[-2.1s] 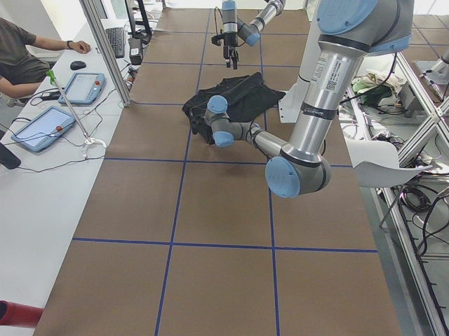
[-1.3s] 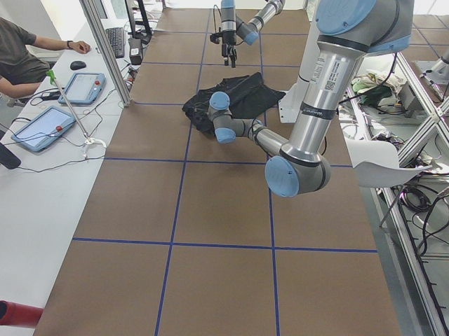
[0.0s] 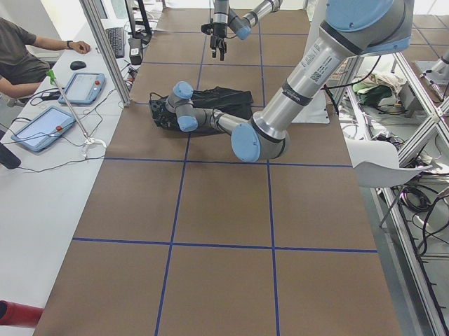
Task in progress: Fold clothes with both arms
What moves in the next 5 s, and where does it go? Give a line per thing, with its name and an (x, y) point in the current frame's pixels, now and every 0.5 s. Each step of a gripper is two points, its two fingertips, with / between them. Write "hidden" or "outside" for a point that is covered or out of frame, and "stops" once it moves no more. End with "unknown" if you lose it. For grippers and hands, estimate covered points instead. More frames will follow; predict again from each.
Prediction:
robot's left gripper: (162, 123)/(162, 122) (157, 122)/(156, 121) (153, 122)/(151, 116) (161, 129)/(159, 112) (171, 134)/(170, 117) (175, 136)/(174, 118) stops
robot's right gripper: (215, 58)/(222, 60) (215, 58)/(222, 61) (214, 60)/(220, 62) (207, 67)/(211, 66) (200, 85)/(203, 80) (193, 98)/(195, 90) (190, 104)/(191, 98) (186, 109)/(186, 101) (184, 115)/(184, 106) (184, 112)/(184, 110) (180, 106)/(180, 106)

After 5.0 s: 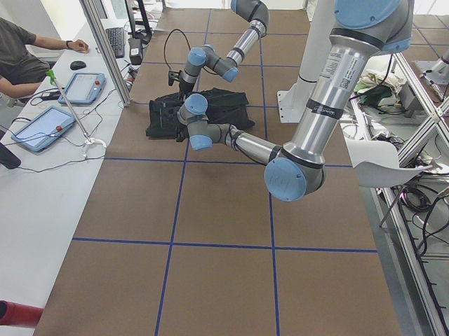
black t-shirt: (200, 113) (196, 110) (192, 106) (188, 102) stops
robot's left gripper: (176, 137)/(175, 120) (176, 136)/(175, 119) (177, 136)/(176, 118) (177, 132)/(177, 114) (194, 119)/(193, 102) (199, 120)/(197, 103) stops
robot's right gripper: (180, 106)/(180, 105) (179, 90)/(179, 90) (177, 82)/(177, 82) (182, 86)/(181, 80) (202, 77)/(202, 69) (221, 91)/(219, 81) (228, 100)/(225, 89) (227, 99)/(226, 93) (225, 94)/(225, 93) (228, 78)/(228, 78) (232, 81)/(231, 78)

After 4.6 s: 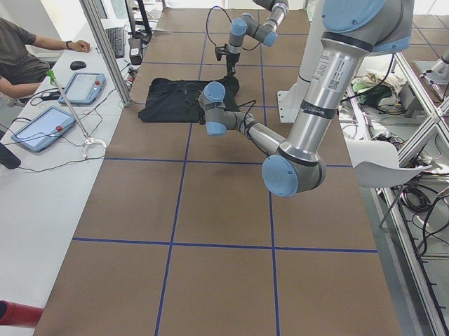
robot's left gripper: (200, 119)/(198, 102) (200, 119)/(198, 102) (203, 118)/(201, 101) (222, 116)/(218, 100) (234, 120)/(230, 105) (236, 115)/(234, 109) (236, 110)/(236, 110) stops
robot's right gripper: (229, 78)/(229, 77) (233, 82)/(231, 77) (232, 83)/(229, 73) (227, 78)/(227, 71) (226, 77)/(226, 70) (226, 77)/(226, 70) (225, 81)/(228, 74) (223, 90)/(228, 83) (224, 92)/(230, 84) stops

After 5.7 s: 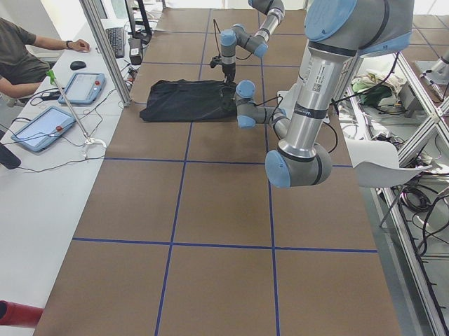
black t-shirt: (192, 102) (205, 101) (216, 99) (222, 97) (215, 100) (207, 103) (205, 103) stops
robot's left gripper: (236, 109)/(236, 109) (243, 102)/(243, 102) (269, 93)/(269, 92) (270, 88)/(269, 88) (245, 86)/(244, 85) (218, 93)/(218, 93) (202, 103)/(202, 102) (197, 109)/(197, 108) (194, 112)/(190, 102) (187, 116)/(181, 100) (188, 119)/(182, 102)
robot's right gripper: (230, 90)/(231, 89) (239, 82)/(239, 81) (252, 77)/(253, 76) (247, 67)/(248, 66) (232, 64)/(232, 63) (212, 73)/(213, 73) (198, 82)/(199, 81) (193, 86)/(194, 85) (187, 81)/(192, 78) (193, 75)/(200, 71) (208, 91)/(214, 85)

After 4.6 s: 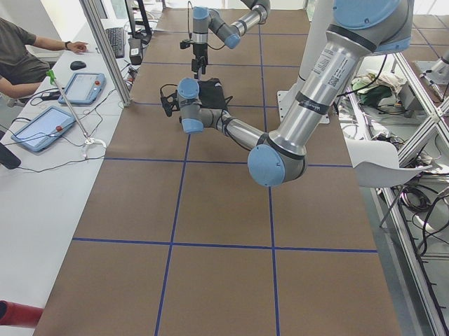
black t-shirt: (203, 102) (204, 101) (203, 101) (201, 100) (198, 99) (195, 98) stops
robot's left gripper: (187, 117)/(181, 100) (189, 120)/(183, 103) (190, 123)/(184, 106) (190, 124)/(184, 107) (190, 124)/(184, 107) (190, 124)/(184, 107) (184, 128)/(180, 110) (173, 143)/(173, 124) (160, 171)/(168, 152) (161, 199)/(173, 180) (176, 222)/(186, 201)
robot's right gripper: (197, 78)/(204, 74) (207, 92)/(213, 86) (202, 95)/(203, 94) (188, 92)/(188, 92) (177, 83)/(177, 83) (172, 79)/(172, 79) (169, 70)/(169, 70) (177, 55)/(177, 51) (191, 35)/(190, 27) (207, 21)/(208, 13) (221, 12)/(222, 5)

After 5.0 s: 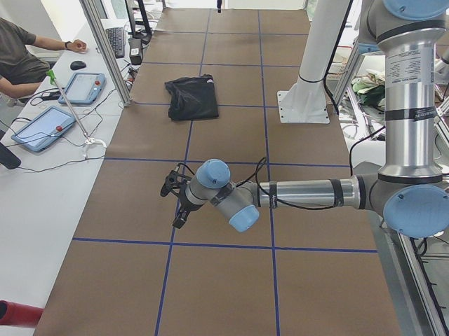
robot's left gripper: (176, 222)/(186, 202) (184, 235)/(197, 215) (200, 230)/(211, 209) (207, 234)/(216, 211) (207, 236)/(215, 213) (204, 239)/(212, 215) (201, 242)/(211, 219) (201, 242)/(210, 219) (201, 241)/(211, 218) (197, 238)/(207, 215) (184, 234)/(195, 211)
robot's right gripper: (221, 12)/(222, 5) (230, 5)/outside (234, 5)/outside (237, 6)/(237, 1) (234, 6)/(235, 1) (228, 8)/(229, 2) (224, 9)/(225, 4) (219, 12)/(221, 6) (221, 12)/(223, 6) (228, 11)/(229, 6) (229, 12)/(230, 6)

